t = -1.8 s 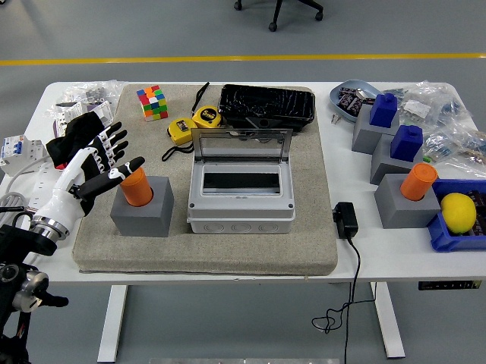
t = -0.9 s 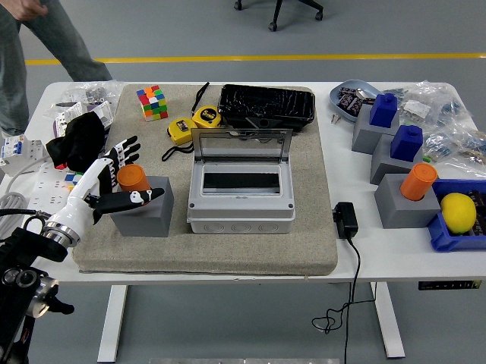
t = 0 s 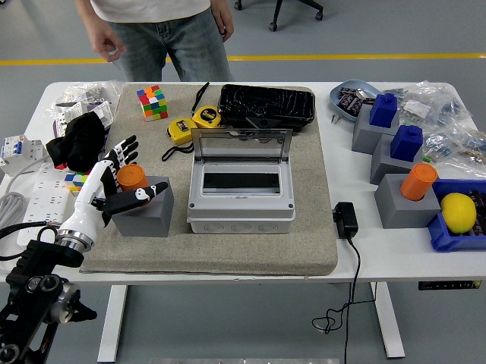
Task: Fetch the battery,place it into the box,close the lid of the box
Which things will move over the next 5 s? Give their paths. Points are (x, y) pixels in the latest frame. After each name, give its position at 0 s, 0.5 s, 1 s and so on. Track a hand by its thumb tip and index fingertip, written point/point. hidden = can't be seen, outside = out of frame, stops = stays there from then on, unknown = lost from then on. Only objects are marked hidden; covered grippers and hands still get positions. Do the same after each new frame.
orange cylindrical battery: (135, 186) (135, 186) (121, 185) (115, 183) (115, 177) (138, 164) (187, 161) (254, 199) (254, 181) (251, 174) (250, 174)
white and black robot hand: (167, 184)/(135, 137) (169, 185)/(153, 159) (155, 175)/(136, 171) (150, 166)/(129, 172) (149, 156)/(128, 164) (180, 152)/(155, 153) (239, 169)/(211, 157) (304, 231)/(285, 206) (304, 208)/(283, 189) (306, 195)/(278, 185) (304, 195)/(276, 186)
human hand on the left: (124, 50)/(111, 61) (175, 5)/(169, 18) (186, 20)/(178, 34) (192, 32)/(186, 43) (194, 35)/(189, 43) (195, 31)/(191, 37) (196, 27)/(194, 32) (194, 33)/(192, 40) stops
human hand on the right: (222, 33)/(224, 41) (327, 62)/(333, 67) (291, 59)/(296, 69) (277, 59)/(283, 71) (258, 68)/(260, 80) (244, 97)/(243, 114) (242, 129)/(241, 153) stops

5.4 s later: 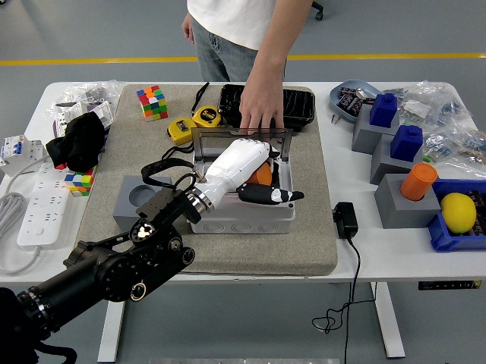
orange cylindrical battery: (248, 174) (248, 172) (248, 184) hidden hidden hidden hidden hidden hidden hidden hidden
transparent box lid: (241, 145) (241, 144) (241, 142) (241, 142) (242, 143) (242, 143) (242, 143) (242, 145) (242, 156) (242, 173) (241, 177)
white and black robot hand: (303, 196)/(275, 187) (304, 193)/(275, 184) (306, 194)/(286, 173) (307, 200)/(285, 187) (278, 104)/(282, 121) (268, 91)/(269, 96) (265, 112)/(253, 93) (261, 155)/(241, 118) (269, 192)/(254, 150) (275, 237)/(267, 194) (256, 186)/(252, 151)
human hand on the right: (244, 129)/(243, 152) (244, 128)/(243, 151) (244, 127)/(243, 149) (244, 127)/(242, 151) (244, 127)/(242, 152) (244, 127)/(243, 152) (244, 127)/(243, 152) (244, 126)/(243, 149) (245, 122)/(243, 144) (238, 120)/(237, 142) (141, 83)/(141, 94)

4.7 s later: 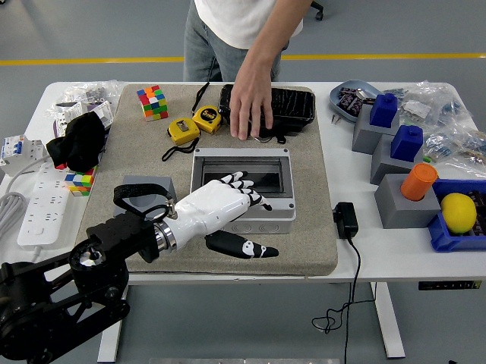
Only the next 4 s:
white and black robot hand: (278, 253)/(271, 209) (241, 142)/(239, 113) (91, 86)/(116, 85) (18, 86)/(38, 89) (19, 93)/(32, 95) (0, 114)/(11, 98) (0, 130)/(13, 95) (0, 133)/(14, 91) (0, 128)/(28, 95)
human hand on the right: (234, 118)/(234, 136) (78, 59)/(79, 66) outside outside outside outside outside outside outside

